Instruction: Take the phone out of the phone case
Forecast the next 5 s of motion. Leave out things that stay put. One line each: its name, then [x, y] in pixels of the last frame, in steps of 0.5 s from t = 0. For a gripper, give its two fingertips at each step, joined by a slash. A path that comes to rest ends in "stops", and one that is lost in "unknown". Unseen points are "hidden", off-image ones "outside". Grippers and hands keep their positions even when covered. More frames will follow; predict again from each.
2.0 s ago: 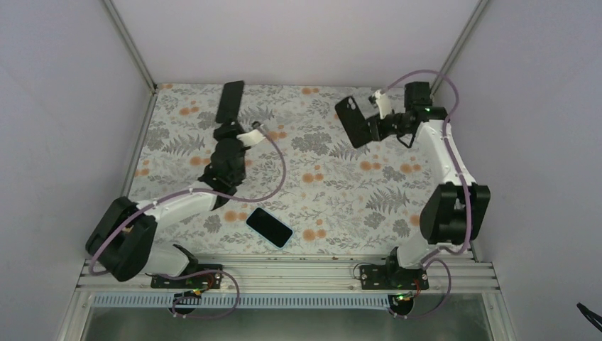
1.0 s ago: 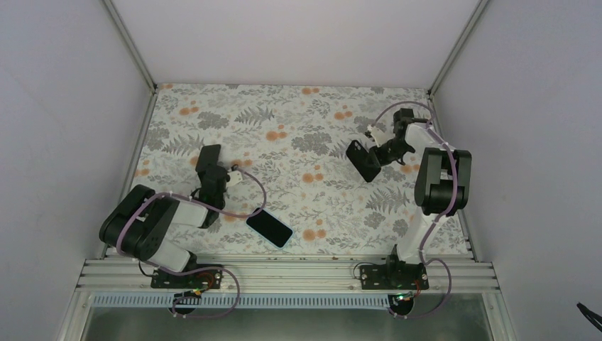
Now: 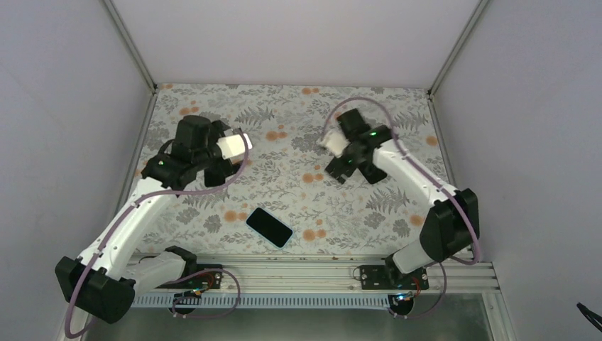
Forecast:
blue-edged phone: [269, 227] [269, 227] [271, 226] [276, 224] [280, 223] [283, 223] [282, 226] stops
light blue phone case: [269, 227] [269, 227] [271, 226] [276, 224] [280, 223] [283, 223] [282, 226] stops
robot's left gripper: [229, 129]/[243, 160] [221, 123]/[240, 151] [212, 119]/[234, 145] [206, 119]/[230, 144] [195, 116]/[221, 140] [193, 115]/[219, 139] [194, 116]/[220, 139] [192, 119]/[218, 142] [189, 119]/[217, 141] [185, 119]/[213, 141] [185, 123]/[213, 145]
robot's right gripper: [333, 174]/[351, 152] [283, 236]/[283, 210] [261, 244]/[261, 243] [252, 238]/[252, 237] [256, 222]/[256, 221] [293, 197]/[293, 196] [304, 214]/[304, 213] [309, 231]/[309, 230] [278, 253]/[278, 252] [272, 249]/[272, 248] [273, 231]/[273, 230]

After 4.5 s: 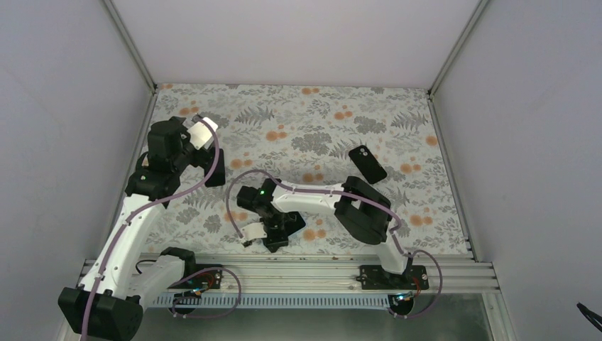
blue-edged phone: [281, 228] [281, 228] [281, 228] [281, 228] [281, 228] [285, 220] [290, 211] [295, 202] stops
light blue phone case: [281, 228] [281, 228] [281, 228] [281, 228] [281, 228] [285, 220] [290, 211] [295, 202] stops
robot's right gripper: [274, 251]/[273, 250] [273, 231]/[273, 230] [274, 238]/[273, 237] [272, 256]/[271, 255] [273, 251]/[272, 250] [270, 218]/[270, 217] [275, 223]/[275, 197] [295, 211]/[305, 189] [297, 215]/[307, 193] [288, 212]/[299, 191] [290, 217]/[299, 192]

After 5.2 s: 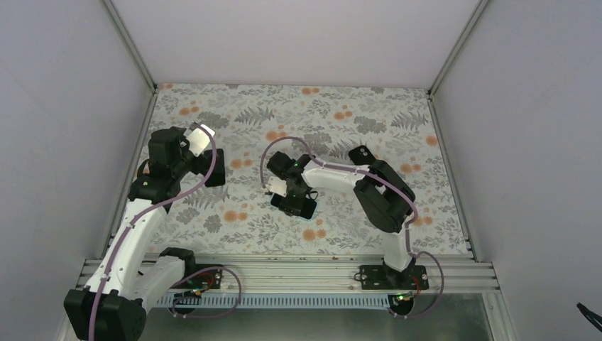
blue-edged phone: [293, 204] [294, 204] [295, 204] [295, 204] [297, 203] [298, 197] [291, 185] [284, 173] [277, 169] [277, 170] [274, 177]
light blue phone case: [293, 204] [294, 204] [295, 204] [295, 204] [297, 203] [298, 197] [291, 185] [284, 173] [277, 169] [277, 170] [274, 177]
robot's left gripper: [185, 130]/[213, 149] [186, 130]/[214, 149] [188, 131]/[216, 151] [188, 131]/[216, 151] [199, 134]/[224, 155] [237, 142]/[251, 158] [253, 154]/[260, 160] [261, 156]/[266, 159] [264, 156]/[267, 158] [264, 158]/[264, 159] [265, 161]/[265, 162]
robot's right gripper: [291, 214]/[297, 195] [291, 217]/[300, 192] [293, 215]/[300, 196] [293, 216]/[302, 193] [293, 212]/[300, 194] [299, 207]/[305, 188] [295, 193]/[302, 172] [282, 179]/[289, 158] [273, 176]/[280, 155] [273, 177]/[280, 155] [276, 184]/[283, 155]

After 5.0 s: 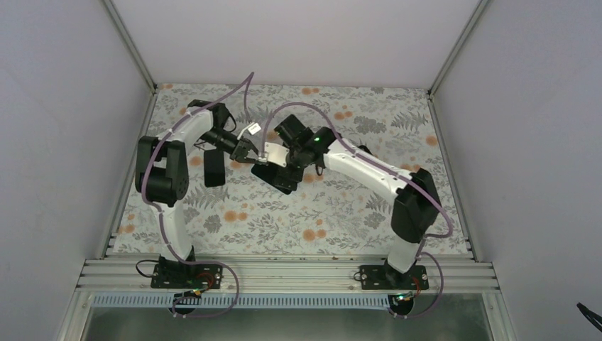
robot's right gripper: [278, 185]/[285, 156] [295, 181]/[301, 153] [297, 179]/[304, 153] [298, 187]/[303, 162] [296, 186]/[300, 163] [297, 187]/[301, 164] [298, 192]/[299, 170] [297, 194]/[298, 173] [297, 192]/[298, 172] [298, 190]/[300, 170] [301, 185]/[304, 166]

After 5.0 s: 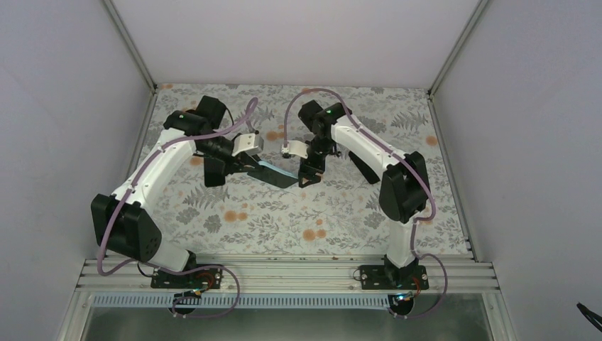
blue-edged phone: [272, 174] [273, 173] [271, 169] [258, 157] [250, 144] [242, 134] [231, 130] [221, 130] [217, 129] [236, 104] [256, 78]
light blue phone case: [273, 173] [274, 172] [272, 168] [259, 156] [251, 144] [242, 133] [231, 130] [221, 130] [217, 129] [236, 104] [256, 77]
robot's left gripper: [264, 168]/[264, 171] [265, 169]/[265, 172] [263, 166]/[263, 169] [258, 147]/[258, 150] [247, 131]/[247, 134] [234, 117]/[233, 119] [227, 112]/[226, 114] [219, 111]/[219, 113] [216, 109]/[217, 112] [220, 97]/[221, 124] [212, 95]/[216, 134]
robot's right gripper: [301, 185]/[304, 166] [301, 173]/[305, 154] [298, 173]/[302, 155] [273, 171]/[277, 150] [262, 153]/[266, 131] [251, 134]/[254, 113] [238, 134]/[239, 114] [227, 135]/[231, 117] [223, 134]/[223, 132] [226, 134]/[227, 132] [264, 86]/[265, 84]

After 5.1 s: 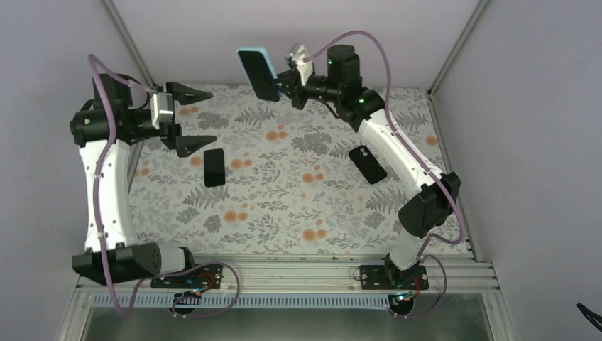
blue-edged phone: [259, 74] [279, 57] [282, 57] [281, 60] [279, 60] [280, 56] [276, 55] [271, 56] [275, 54] [278, 55] [245, 58]
light blue phone case: [259, 73] [280, 57] [283, 57] [282, 60] [280, 60] [281, 56] [277, 55] [273, 56] [277, 54] [281, 56] [303, 82]
robot's left gripper: [211, 95]/[216, 136] [231, 81]/[253, 114] [266, 79]/[294, 104] [265, 77]/[293, 97] [262, 72]/[293, 90] [261, 69]/[292, 85] [261, 67]/[282, 74] [268, 74]/[277, 76] [272, 73]/[276, 74] [271, 73]/[273, 74] [240, 77]/[242, 78]
robot's right gripper: [270, 81]/[272, 80] [289, 66]/[291, 65] [291, 67]/[293, 66] [290, 69]/[291, 68] [287, 70]/[289, 69] [288, 67]/[289, 66] [286, 58]/[288, 57] [277, 70]/[278, 69] [278, 72]/[279, 71] [282, 74]/[283, 73] [315, 92]/[316, 90]

